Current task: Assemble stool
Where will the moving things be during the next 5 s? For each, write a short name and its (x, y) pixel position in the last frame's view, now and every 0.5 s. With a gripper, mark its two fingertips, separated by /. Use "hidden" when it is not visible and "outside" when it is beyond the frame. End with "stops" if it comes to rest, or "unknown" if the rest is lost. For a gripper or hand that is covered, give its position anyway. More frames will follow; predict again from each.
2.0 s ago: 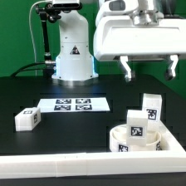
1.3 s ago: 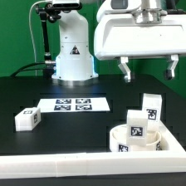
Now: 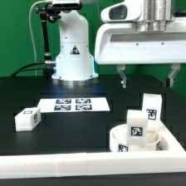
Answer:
white stool leg: (137, 129) (137, 129) (137, 129) (137, 129) (137, 129) (136, 129) (134, 129) (133, 129) (132, 128) (129, 127) (127, 125)
gripper: (131, 87)/(164, 86) (130, 94)/(164, 95) (130, 99)/(164, 100) (133, 103)/(167, 104) (141, 104)/(159, 105) (141, 104)/(159, 105) (141, 104)/(156, 106) (145, 104)/(156, 107) (148, 103)/(154, 107) (151, 103)/(152, 108) (154, 103)/(151, 109)

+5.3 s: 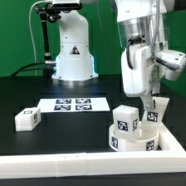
gripper: (155, 103)/(151, 108) (156, 103)/(152, 108) (159, 94)/(154, 103) (160, 90)/(157, 98) (153, 89)/(172, 95) (147, 90)/(176, 93) (146, 93)/(181, 91) (146, 95)/(178, 91) (147, 98)/(165, 92) (149, 102)/(159, 95) (144, 108)/(156, 101)

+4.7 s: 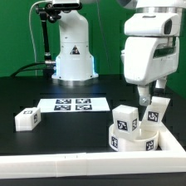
white stool leg: (154, 116) (153, 116) (152, 117) (150, 118) (149, 118) (149, 118) (148, 118) (146, 118) (147, 117) (148, 116) (148, 116)
white stool leg: (126, 124) (125, 124) (123, 125) (121, 124) (119, 123) (119, 122) (120, 122) (117, 119) (117, 119) (121, 120) (121, 121)
gripper: (147, 104)/(158, 98) (147, 107)/(154, 103) (147, 107)/(154, 103) (141, 106)/(154, 104) (141, 106)/(157, 105) (141, 105)/(159, 106) (144, 105)/(159, 107) (145, 104)/(157, 108) (150, 104)/(154, 108) (155, 103)/(153, 108) (156, 103)/(153, 108)

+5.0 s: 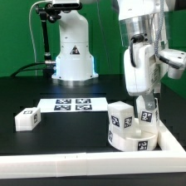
white stool leg: (148, 116) (144, 117) stops
white stool leg: (121, 121) (119, 121) stops
gripper: (156, 103)/(153, 108) (158, 99)/(154, 108) (162, 90)/(160, 98) (151, 91)/(170, 96) (146, 92)/(174, 95) (141, 92)/(176, 92) (139, 94)/(173, 91) (144, 96)/(166, 91) (142, 99)/(160, 94) (137, 107)/(156, 102) (139, 110)/(157, 104)

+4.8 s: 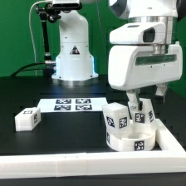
white round stool seat: (131, 136) (131, 136) (131, 135) (131, 133) (131, 132) (131, 132) (132, 133) (132, 134) stops
white stool leg: (142, 117) (142, 117) (142, 116) (142, 115) (143, 115) (145, 115) (147, 115) (149, 116) (150, 118) stops
white stool leg: (117, 121) (117, 121) (115, 118) (114, 116) (112, 114) (113, 115) (114, 117) (114, 118) (114, 118) (116, 118) (116, 119)
gripper: (139, 110)/(157, 104) (138, 110)/(156, 105) (141, 109)/(152, 106) (131, 107)/(147, 105) (135, 106)/(152, 106) (137, 105)/(153, 107) (139, 105)/(152, 108) (141, 105)/(150, 109) (146, 106)/(147, 111) (149, 106)/(146, 111) (152, 101)/(146, 109)

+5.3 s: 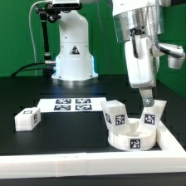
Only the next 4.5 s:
white stool leg: (151, 119) (151, 119) (151, 119) (151, 119) (151, 119) (151, 119) (151, 119) (151, 119) (151, 119) (146, 120)
white stool leg: (116, 119) (116, 119) (116, 119) (116, 119) (116, 119) (116, 119) (116, 119) (116, 119) (116, 118) (113, 115)
gripper: (153, 96)/(150, 104) (146, 95)/(159, 102) (141, 96)/(166, 99) (139, 97)/(173, 97) (136, 98)/(170, 96) (140, 100)/(168, 95) (142, 103)/(159, 96) (142, 111)/(158, 103) (143, 110)/(154, 106) (138, 110)/(152, 107)

